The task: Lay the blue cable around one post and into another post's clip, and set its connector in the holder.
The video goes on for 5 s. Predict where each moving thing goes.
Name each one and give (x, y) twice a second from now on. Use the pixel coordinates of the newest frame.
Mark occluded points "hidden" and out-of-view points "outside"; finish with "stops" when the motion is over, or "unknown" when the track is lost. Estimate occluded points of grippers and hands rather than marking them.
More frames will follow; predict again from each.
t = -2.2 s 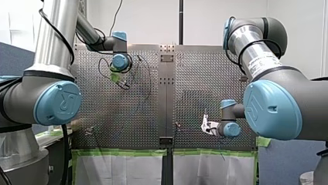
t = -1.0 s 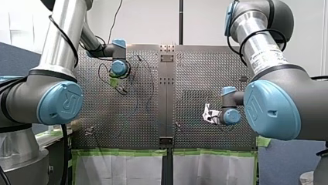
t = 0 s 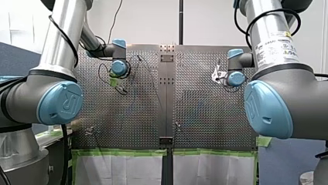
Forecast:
robot's right gripper: (226, 81) (233, 70) (240, 80) (248, 79) (257, 79) (249, 78) (246, 76) (242, 77) (246, 78) stops

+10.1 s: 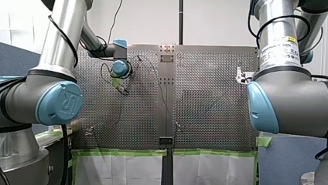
robot's left gripper: (129, 71) (129, 71) (130, 71) (130, 71) (129, 72) (130, 70) (130, 71) (133, 66) (129, 63) (128, 60) (128, 52)

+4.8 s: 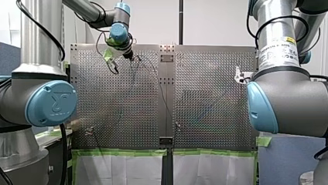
robot's left gripper: (129, 56) (129, 48) (130, 46) (130, 47) (130, 47) (135, 45) (136, 45) (138, 49) (145, 57) (146, 67) (148, 87)

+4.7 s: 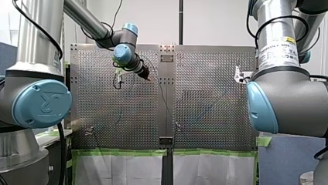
robot's left gripper: (148, 75) (146, 91) (142, 98) (139, 106) (137, 108) (137, 102) (138, 96) (139, 90) (134, 94) stops
robot's right gripper: (243, 78) (243, 78) (243, 78) (243, 78) (242, 78) (241, 78) (240, 78) (239, 78) (238, 78) (236, 79) (235, 82)

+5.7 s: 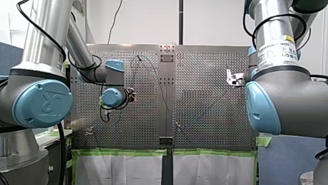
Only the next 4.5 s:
robot's left gripper: (132, 95) (132, 95) (131, 95) (131, 95) (131, 96) (132, 97) (131, 99) (131, 100) (131, 100) (129, 102)
robot's right gripper: (235, 82) (234, 82) (232, 79) (219, 70) (208, 75) (199, 86) (190, 101) (180, 103) (172, 103) (175, 107)

